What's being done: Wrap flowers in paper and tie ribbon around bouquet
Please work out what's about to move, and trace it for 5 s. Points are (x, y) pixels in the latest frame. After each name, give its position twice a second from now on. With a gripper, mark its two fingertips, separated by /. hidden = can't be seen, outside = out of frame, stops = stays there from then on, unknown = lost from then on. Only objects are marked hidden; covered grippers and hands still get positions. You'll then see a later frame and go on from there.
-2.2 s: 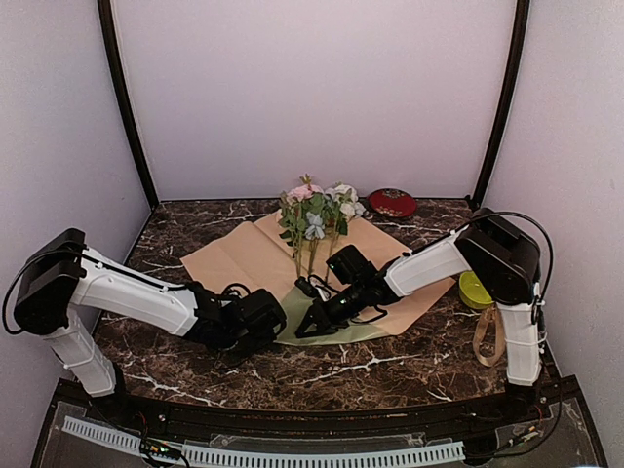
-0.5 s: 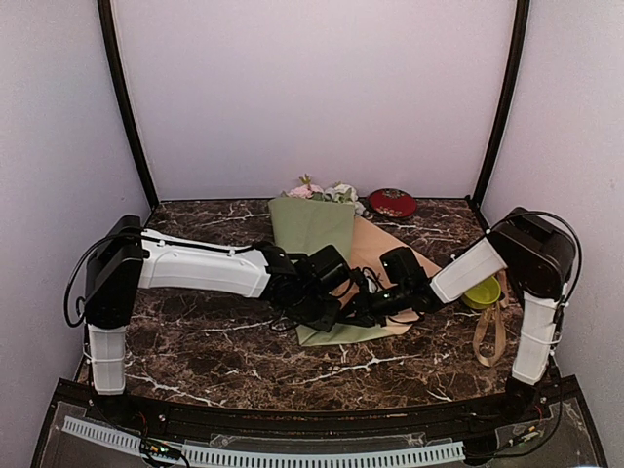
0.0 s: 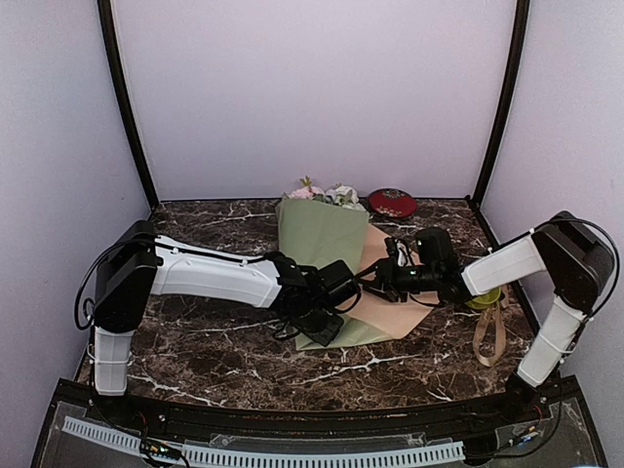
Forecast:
robot's left gripper: (324, 332)/(324, 332) (324, 333)/(324, 333) (322, 331)/(330, 337) (357, 324)/(365, 334) (353, 329)/(359, 338) (360, 335)/(367, 345) (314, 284)/(322, 288) (292, 307)/(300, 311) (290, 251)/(296, 252) (277, 255)/(281, 255) (269, 247)/(273, 247)
robot's right gripper: (355, 280)/(363, 288) (345, 280)/(355, 291) (344, 286)/(344, 286) (346, 289)/(346, 289) (350, 292)/(350, 292) (353, 294)/(353, 294) stops

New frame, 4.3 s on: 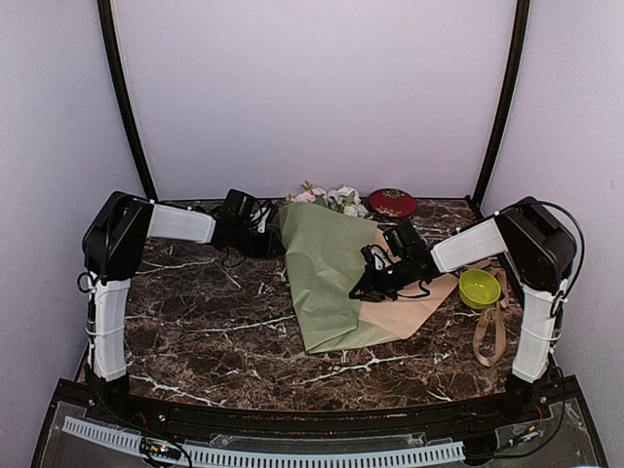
robot's left gripper: (281, 252)/(285, 252) (251, 246)/(254, 245) (307, 251)/(311, 252) (279, 259)/(282, 259) (301, 265)/(305, 267) (291, 295)/(294, 297) (299, 305)/(302, 308) (310, 323)/(311, 326) (310, 347)/(311, 350) (313, 352)/(314, 355) (337, 318)/(338, 321)

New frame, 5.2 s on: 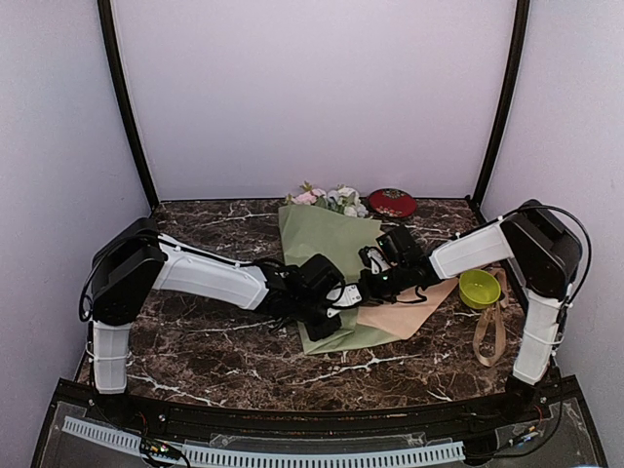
green and peach wrapping paper: (351, 276) (351, 276) (351, 276) (351, 276) (351, 276) (349, 274) (340, 268) (331, 268) (328, 270) (327, 270) (322, 271)
robot's left gripper: (336, 322)/(338, 325) (342, 327)/(343, 330) (342, 328)/(344, 331) (342, 328)/(344, 331) (342, 328)/(344, 331) (343, 328)/(344, 331) (342, 325)/(344, 329) (337, 326)/(338, 328) (325, 321)/(328, 324) (303, 302)/(307, 304) (299, 306)/(302, 307)
robot's right gripper: (350, 300)/(350, 300) (376, 276)/(392, 285) (400, 316)/(413, 331) (389, 332)/(400, 345) (387, 335)/(397, 346) (391, 329)/(392, 329) (364, 296)/(364, 296) (339, 304)/(339, 304) (337, 316)/(337, 316) (338, 318)/(338, 318) (308, 315)/(308, 315)

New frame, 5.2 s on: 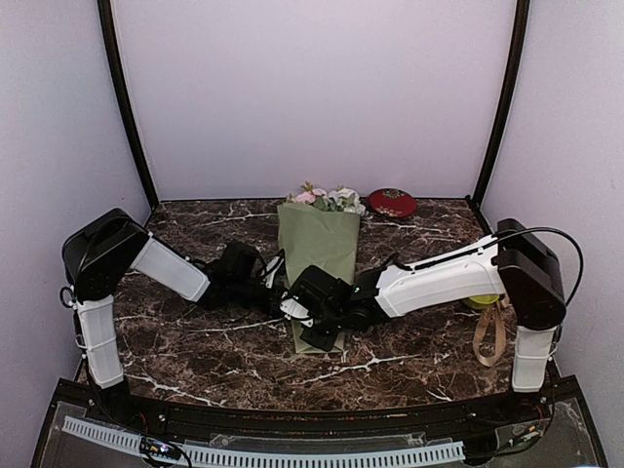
robot's left gripper: (299, 306)/(302, 308) (263, 289)/(274, 291) (275, 295)/(286, 293) (290, 285)/(291, 285) (287, 280)/(287, 280) (283, 287)/(283, 287) stops
robot's right gripper: (308, 329)/(308, 329) (308, 332)/(308, 332) (309, 332)/(309, 332) (309, 331)/(309, 331) (300, 329)/(307, 314) (311, 315)/(319, 305) (332, 335)/(338, 328) (327, 326)/(329, 323) (327, 348)/(327, 348) (339, 331)/(339, 331) (339, 324)/(339, 324)

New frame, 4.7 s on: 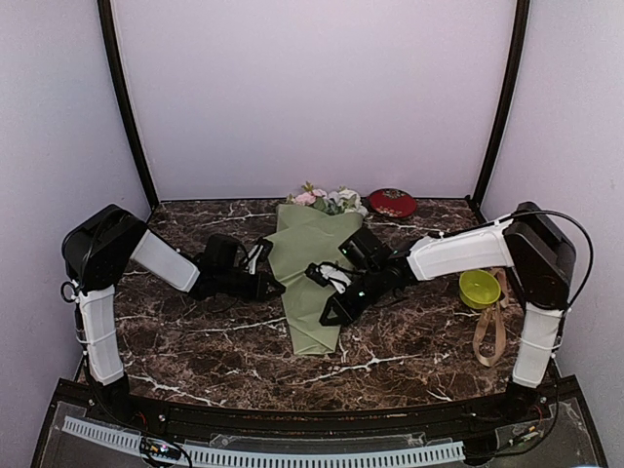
robot's right gripper: (323, 321)/(323, 321) (353, 325)/(353, 325) (333, 294)/(333, 294) (365, 281)/(365, 281) (350, 273)/(366, 278) (355, 273)/(356, 274) (353, 264)/(363, 272) (353, 253)/(356, 256) (360, 253)/(363, 256) (316, 282)/(321, 280) (313, 335)/(316, 333)

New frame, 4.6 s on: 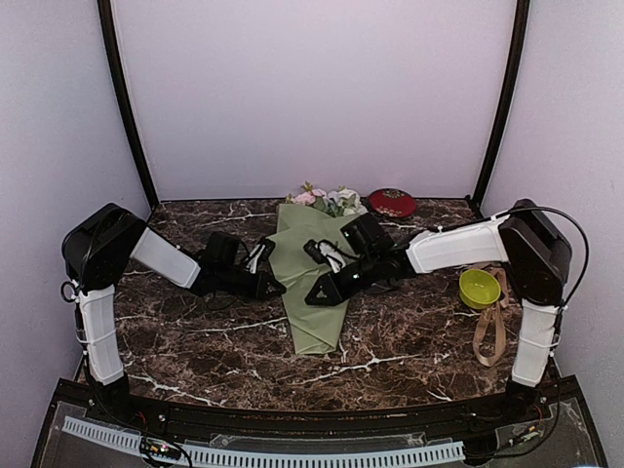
robot's left gripper: (284, 291)/(284, 291) (281, 281)/(286, 280) (286, 259)/(286, 259) (275, 253)/(278, 252) (260, 232)/(266, 233) (295, 312)/(299, 315) stops
robot's right gripper: (309, 301)/(312, 299) (314, 335)/(316, 333) (314, 335)/(316, 333) (313, 334)/(315, 332) (313, 334)/(315, 332) (312, 334)/(315, 332) (319, 336)/(321, 333) (342, 346)/(345, 344) (422, 259)/(443, 260) (472, 307)/(497, 321) (475, 331)/(480, 335)

